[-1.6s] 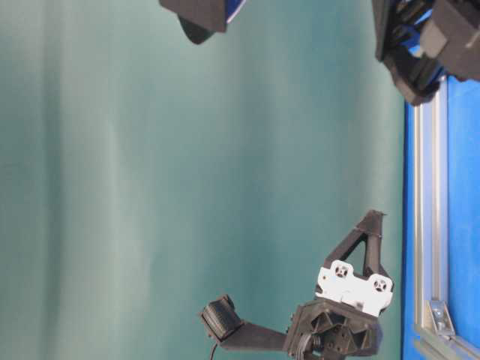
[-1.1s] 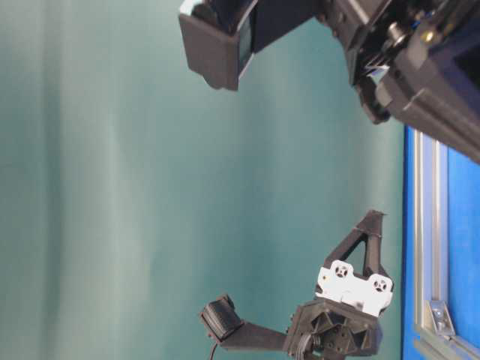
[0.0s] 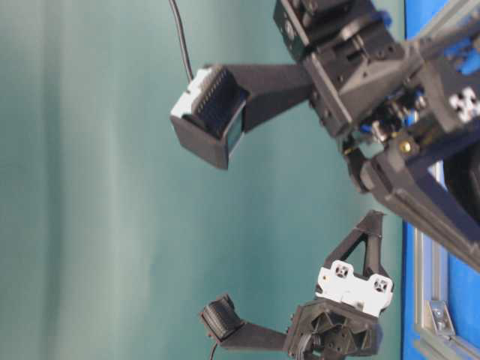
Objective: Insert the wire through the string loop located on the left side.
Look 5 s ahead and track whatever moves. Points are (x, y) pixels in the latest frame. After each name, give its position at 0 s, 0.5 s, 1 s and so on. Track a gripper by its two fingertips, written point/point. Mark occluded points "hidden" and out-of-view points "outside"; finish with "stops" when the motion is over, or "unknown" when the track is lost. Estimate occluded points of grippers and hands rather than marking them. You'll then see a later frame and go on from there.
left gripper: (380, 212)/(377, 211) (380, 212)/(377, 211) (380, 212)/(377, 211) (380, 212)/(377, 211) (380, 212)/(377, 211) (380, 212)/(377, 211) (380, 212)/(377, 211) (380, 212)/(377, 211) (380, 212)/(377, 211) (380, 212)/(377, 211) (397, 281)/(394, 280)

